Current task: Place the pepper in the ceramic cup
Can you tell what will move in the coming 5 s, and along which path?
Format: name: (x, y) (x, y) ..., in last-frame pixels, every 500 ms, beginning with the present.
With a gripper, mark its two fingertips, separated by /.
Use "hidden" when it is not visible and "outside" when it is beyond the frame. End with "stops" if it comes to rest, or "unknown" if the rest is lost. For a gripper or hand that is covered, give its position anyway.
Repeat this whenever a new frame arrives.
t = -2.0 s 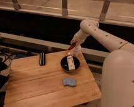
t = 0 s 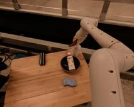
red chili pepper: (73, 44) (73, 45) (73, 45) (74, 45) (74, 45) (75, 46) (74, 46) (74, 47) (73, 46) (73, 45) (74, 46)
robot's right gripper: (74, 43)/(76, 45) (74, 44)/(76, 46) (74, 45)/(76, 46) (75, 44)/(77, 45) (76, 45)/(77, 47) (76, 45)/(78, 47) (76, 46)/(77, 47) (75, 46)/(77, 48) (74, 46)/(76, 47) (73, 44)/(76, 47) (73, 42)/(79, 49)

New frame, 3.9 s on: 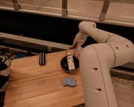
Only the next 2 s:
red chili pepper: (74, 46) (72, 45) (74, 46) (74, 48) (75, 49)
robot's right gripper: (75, 46)/(76, 48) (74, 45)/(76, 47) (73, 42)/(79, 49) (73, 43)/(79, 49) (74, 46)/(75, 47)

